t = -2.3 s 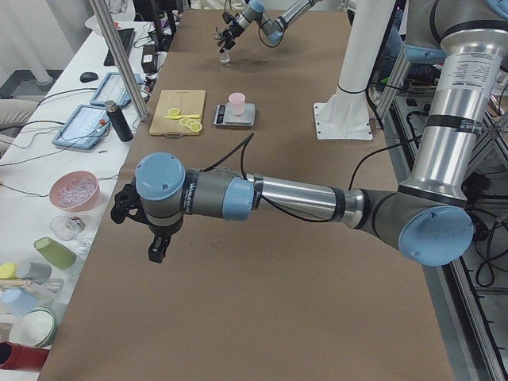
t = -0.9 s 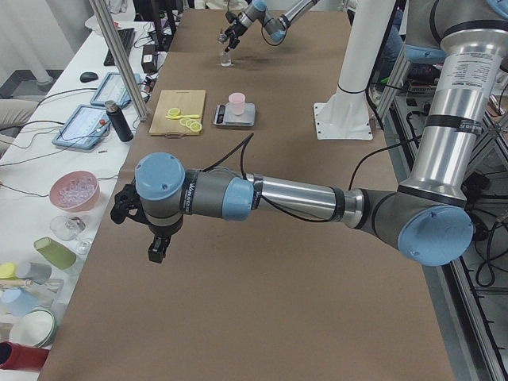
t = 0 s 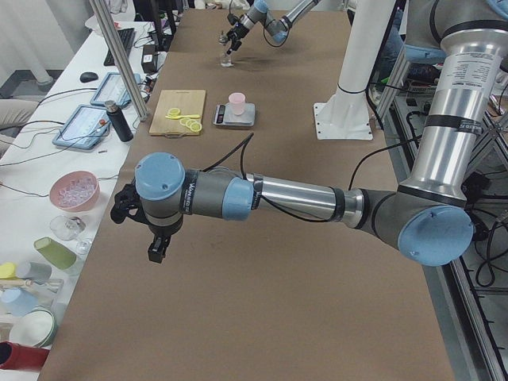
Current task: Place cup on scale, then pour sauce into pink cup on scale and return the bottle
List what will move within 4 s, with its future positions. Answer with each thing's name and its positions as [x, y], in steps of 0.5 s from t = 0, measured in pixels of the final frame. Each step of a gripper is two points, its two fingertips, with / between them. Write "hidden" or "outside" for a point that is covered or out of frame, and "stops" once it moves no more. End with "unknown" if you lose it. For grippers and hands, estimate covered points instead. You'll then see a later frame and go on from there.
robot's right gripper: [228, 56]/[224, 48] [233, 53]/[229, 45] [243, 45]/[239, 38] [253, 37]/[249, 30] [253, 22]/[249, 16] [248, 15]/[245, 8] [242, 9]/[240, 2] [241, 5]/outside [241, 4]/outside

